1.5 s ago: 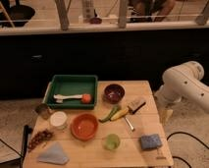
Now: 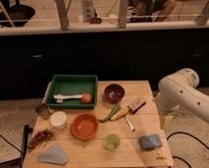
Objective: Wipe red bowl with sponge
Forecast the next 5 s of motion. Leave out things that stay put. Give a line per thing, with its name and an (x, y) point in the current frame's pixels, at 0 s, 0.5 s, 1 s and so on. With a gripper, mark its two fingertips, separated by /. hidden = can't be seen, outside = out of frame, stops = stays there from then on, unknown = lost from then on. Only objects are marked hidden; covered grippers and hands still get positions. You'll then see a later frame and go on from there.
robot's right gripper: (165, 126)/(155, 102) (166, 131)/(154, 107) (168, 137)/(155, 112) (169, 144)/(154, 119) (169, 150)/(153, 125) (169, 154)/(153, 128) (168, 156)/(153, 131) (167, 158)/(153, 133) stops

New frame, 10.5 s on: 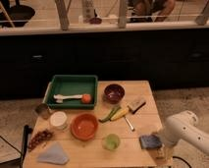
robot's right gripper: (168, 157)/(155, 134) (168, 157)/(155, 134) (168, 157)/(155, 134) (168, 157)/(155, 133) (168, 157)/(155, 133) (168, 157)/(156, 133) (168, 157)/(156, 133) (164, 155)/(151, 131) (160, 153)/(149, 134) (154, 146)/(152, 142) (155, 145)/(154, 143)

